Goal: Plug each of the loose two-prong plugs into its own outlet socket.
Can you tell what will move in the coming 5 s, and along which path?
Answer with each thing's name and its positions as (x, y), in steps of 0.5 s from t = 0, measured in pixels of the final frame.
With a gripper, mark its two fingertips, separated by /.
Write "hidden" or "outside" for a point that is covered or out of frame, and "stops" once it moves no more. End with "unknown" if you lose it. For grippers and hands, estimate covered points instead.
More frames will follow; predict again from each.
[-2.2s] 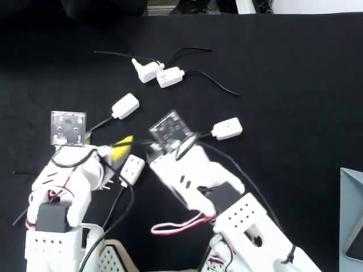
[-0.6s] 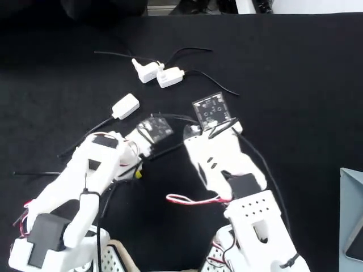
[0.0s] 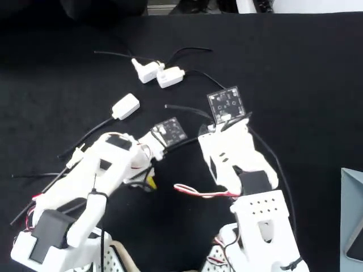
white outlet socket with black cord: (136, 172) (135, 171) (134, 172) (133, 172) (132, 174) (130, 180) (132, 179) (140, 166) (145, 150) (146, 152) (150, 152)
white two-prong plug with black cord: (212, 129) (204, 134) (181, 142) (159, 150) (145, 154) hidden hidden hidden hidden hidden (157, 142)
left gripper: (132, 169)/(155, 189) (102, 152)/(132, 165) (91, 159)/(125, 166) (79, 167)/(118, 168) (73, 172)/(114, 169) (73, 172)/(113, 168) (72, 172)/(112, 168) (67, 172)/(108, 167) stops
right gripper: (204, 128)/(214, 125) (196, 135)/(206, 131) (173, 146)/(183, 141) (151, 156)/(160, 150) (136, 164)/(144, 158) (133, 169)/(141, 163) (135, 171)/(144, 165) (142, 159)/(151, 153) (147, 143)/(156, 138) (148, 146)/(157, 140) (153, 147)/(165, 139)

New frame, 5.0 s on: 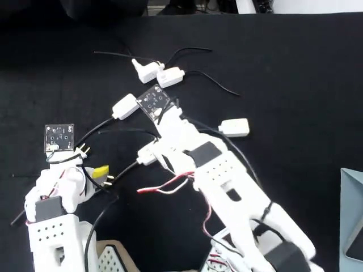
white outlet socket with black cord: (150, 152) (152, 152) (151, 152) (143, 136) (141, 130) (142, 126) (144, 117) (145, 108) (146, 102) stops
white two-prong plug with black cord: (157, 142) (158, 144) hidden hidden (142, 119) (143, 115) (143, 106) (144, 97) (145, 91) stops
left gripper: (67, 173)/(109, 168) (67, 173)/(109, 168) (60, 174)/(102, 167) (58, 175)/(100, 167) (58, 175)/(100, 167) (58, 173)/(100, 165) (58, 170)/(100, 163) (57, 167)/(99, 160) (64, 155)/(106, 153) (81, 130)/(122, 140) (100, 109)/(128, 119)
right gripper: (153, 147)/(165, 139) (165, 157)/(179, 147) (150, 161)/(163, 152) (150, 139)/(163, 131) (154, 131)/(167, 124) (157, 137)/(170, 129) (163, 131)/(177, 125) (169, 126)/(183, 120) (182, 127)/(196, 121) (201, 135)/(216, 131) (201, 136)/(216, 132)

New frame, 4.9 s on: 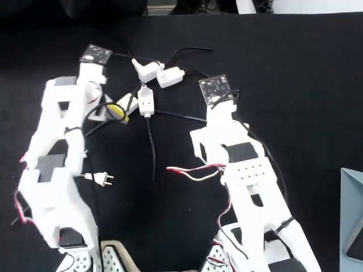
white outlet socket with black cord: (125, 107) (121, 104) (112, 105) (105, 113) (118, 162) (134, 182) (133, 182) (133, 181) (133, 181) (133, 181) hidden
left gripper: (96, 110)/(128, 122) (115, 101)/(130, 108) (108, 100)/(122, 106) (106, 104)/(121, 110) (120, 155)/(135, 162) (136, 178)/(151, 186) (83, 176)/(109, 174) (30, 174)/(67, 162) (17, 177)/(53, 164) (13, 182)/(44, 169) (11, 187)/(40, 176)
right gripper: (201, 136)/(216, 132) (201, 136)/(216, 132) (201, 137)/(216, 133) (201, 138)/(216, 134) (211, 135)/(226, 133) (213, 135)/(228, 133) (179, 149)/(193, 142) (146, 163)/(158, 152) (113, 170)/(122, 156) (85, 177)/(94, 158) (75, 179)/(83, 158)

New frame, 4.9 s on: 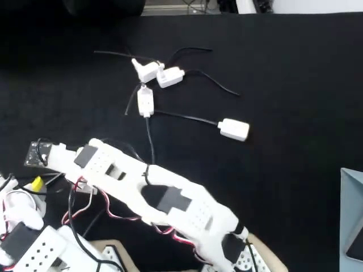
white two-prong plug with black cord: hidden (77, 154) hidden hidden hidden hidden (200, 170) (200, 170) (199, 168) (197, 165) (203, 158)
white two-prong plug with black cord: hidden (86, 169) (93, 134) (110, 122) (142, 126) (144, 128) stops
left gripper: (11, 187)/(40, 176) (11, 187)/(40, 176) (11, 187)/(40, 176) (12, 187)/(40, 176) (17, 186)/(48, 177) (40, 180)/(74, 172) (47, 180)/(81, 173) (49, 181)/(83, 175) stops
right gripper: (75, 182)/(84, 159) (75, 166)/(80, 157) (97, 142)/(103, 134) (144, 126)/(150, 120) (185, 138)/(192, 133) (191, 154)/(199, 149) (199, 156)/(217, 150) (193, 169)/(211, 157) (192, 171)/(206, 161) (192, 170)/(203, 162) (199, 164)/(208, 157)

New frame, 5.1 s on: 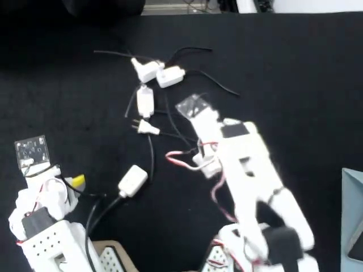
white two-prong plug with black cord: (204, 156) (187, 140) (159, 158) (151, 162) (144, 161) (139, 162) (139, 167) (139, 172) (138, 173) (140, 174) (141, 175)
left gripper: (50, 182)/(85, 176) (56, 143)/(105, 139) (96, 132)/(140, 133) (104, 132)/(147, 140) (76, 140)/(118, 137) (58, 144)/(98, 133) (58, 144)/(98, 133) (58, 144)/(98, 133) (58, 144)/(98, 133) (57, 143)/(98, 133) (90, 169)/(131, 172)
right gripper: (200, 162)/(210, 155) (184, 146)/(193, 139) (157, 166)/(166, 158) (149, 168)/(157, 160) (141, 167)/(150, 159) (136, 168)/(144, 161) (135, 172)/(144, 165) (136, 176)/(144, 168) (135, 177)/(143, 169) (140, 175)/(153, 164) (179, 162)/(194, 152)

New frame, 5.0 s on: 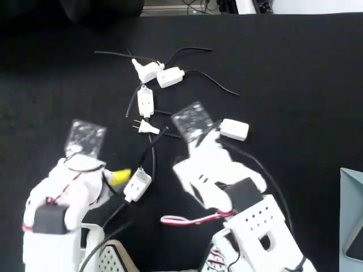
white outlet socket with black cord: (137, 185) (137, 185) (135, 184) hidden hidden (120, 100) stops
white outlet socket with black cord: (234, 129) (234, 129) (234, 129) (234, 129) (234, 129) (234, 129) (234, 129) (234, 129) (234, 129) (234, 127) (226, 123)
white two-prong plug with black cord: (141, 175) (141, 175) hidden hidden hidden hidden (120, 89) stops
left gripper: (90, 169)/(131, 172) (118, 184)/(146, 199) (127, 180)/(143, 187) (94, 137)/(110, 141) (99, 111)/(124, 116) (104, 85)/(139, 91) (123, 64)/(170, 73) (189, 103)/(216, 121) (204, 115)/(219, 134) (215, 116)/(221, 132) (216, 117)/(217, 132)
right gripper: (179, 162)/(194, 152) (186, 158)/(201, 150) (186, 159)/(201, 150) (186, 159)/(201, 150) (190, 158)/(206, 150) (195, 158)/(211, 151) (246, 152)/(264, 153) (285, 158)/(301, 166) stops

